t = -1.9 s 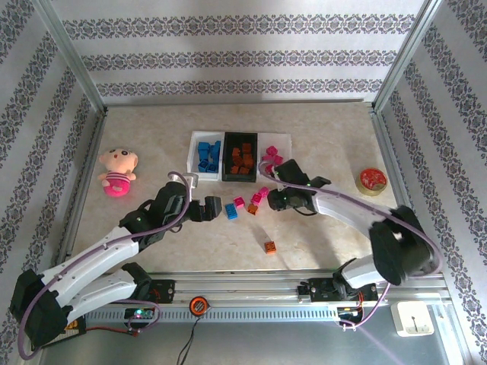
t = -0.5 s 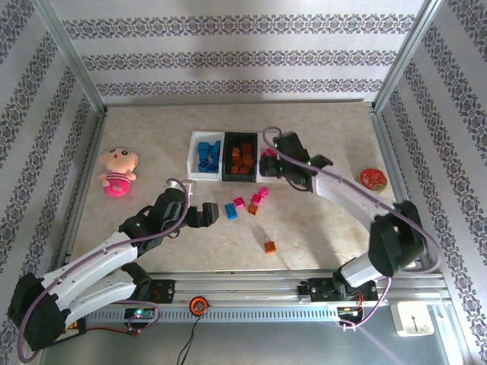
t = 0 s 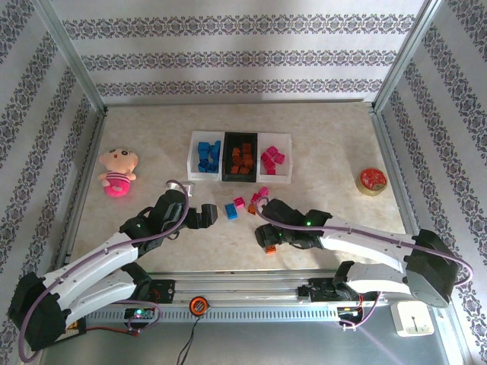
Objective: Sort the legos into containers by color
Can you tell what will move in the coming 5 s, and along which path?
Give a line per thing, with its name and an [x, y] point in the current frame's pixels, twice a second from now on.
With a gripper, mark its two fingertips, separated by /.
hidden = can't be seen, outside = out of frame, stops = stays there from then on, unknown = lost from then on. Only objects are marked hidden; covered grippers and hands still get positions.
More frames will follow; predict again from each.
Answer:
orange lego brick: [270, 247] hidden hidden hidden hidden hidden [230, 158] stops
robot's right gripper: [261, 235]/[279, 229] [264, 248]/[278, 243] [265, 229]/[272, 227] [271, 160]/[277, 160] [260, 155]/[266, 155] [234, 149]/[249, 146] [241, 180]/[257, 175] [253, 220]/[267, 215] [246, 214]/[257, 209] [251, 214]/[257, 212] [242, 175]/[249, 174]

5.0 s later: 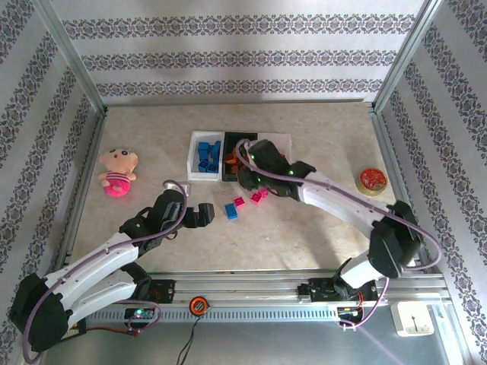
pink lego brick: [239, 202] [239, 202] [239, 203] [237, 208] [235, 213] stops
pink lego brick: [256, 198] [256, 198] [256, 198] hidden hidden hidden hidden [279, 167] stops
robot's left gripper: [186, 208]/[211, 208] [190, 205]/[215, 207] [223, 197]/[244, 204] [246, 194]/[261, 203] [249, 199]/[256, 203] [256, 191]/[263, 194] [276, 158]/[282, 160] [276, 148]/[292, 151] [224, 174]/[248, 178] [194, 201]/[219, 203] [187, 203]/[212, 204]
robot's right gripper: [243, 176]/[249, 175] [233, 154]/[246, 152] [259, 162]/[276, 163] [298, 167]/[315, 172] [298, 170]/[314, 175] [299, 177]/[316, 182] [301, 189]/[317, 193] [294, 199]/[310, 202] [267, 203]/[285, 202] [256, 193]/[272, 192] [260, 192]/[267, 191]

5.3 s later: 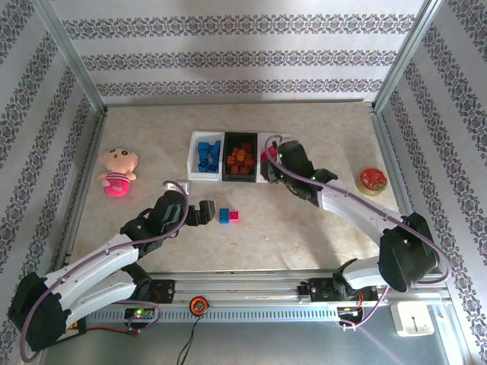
blue lego brick: [224, 215] [224, 215] [224, 215] [224, 215] [221, 223] hidden hidden hidden hidden [199, 156] [199, 156]
robot's left gripper: [186, 203]/[211, 204] [183, 204]/[208, 205] [176, 207]/[202, 208] [160, 202]/[187, 201] [160, 204]/[187, 203] [160, 205]/[187, 203] [160, 205]/[187, 204] [164, 206]/[191, 206] [170, 210]/[197, 211] [204, 217]/[227, 222] [228, 221]/[242, 229]
robot's right gripper: [266, 167]/[273, 167] [268, 153]/[282, 154] [247, 173]/[264, 170] [216, 212]/[230, 204] [214, 223]/[226, 215] [212, 230]/[224, 220] [209, 213]/[219, 205] [197, 155]/[208, 151] [194, 145]/[210, 142] [237, 155]/[255, 155] [262, 174]/[280, 175]

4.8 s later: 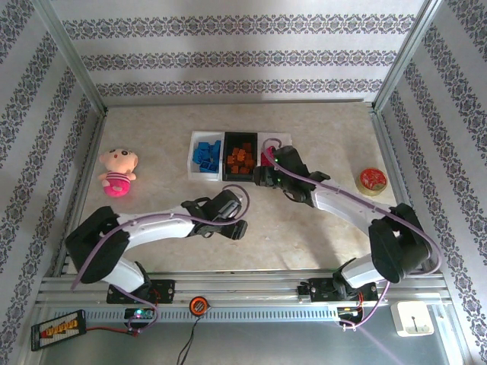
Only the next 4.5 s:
robot's left gripper: [223, 220]/[241, 228] [231, 224]/[238, 228] [267, 173]/[274, 176] [270, 150]/[284, 153] [240, 144]/[265, 149] [147, 159]/[175, 157] [141, 177]/[167, 177] [140, 172]/[166, 171] stops
robot's right gripper: [258, 173]/[276, 174] [268, 169]/[286, 171] [286, 175]/[304, 180] [292, 182]/[310, 186] [288, 179]/[313, 184] [290, 173]/[316, 179] [295, 168]/[322, 174] [316, 155]/[345, 160] [320, 168]/[346, 170] [318, 163]/[344, 164]

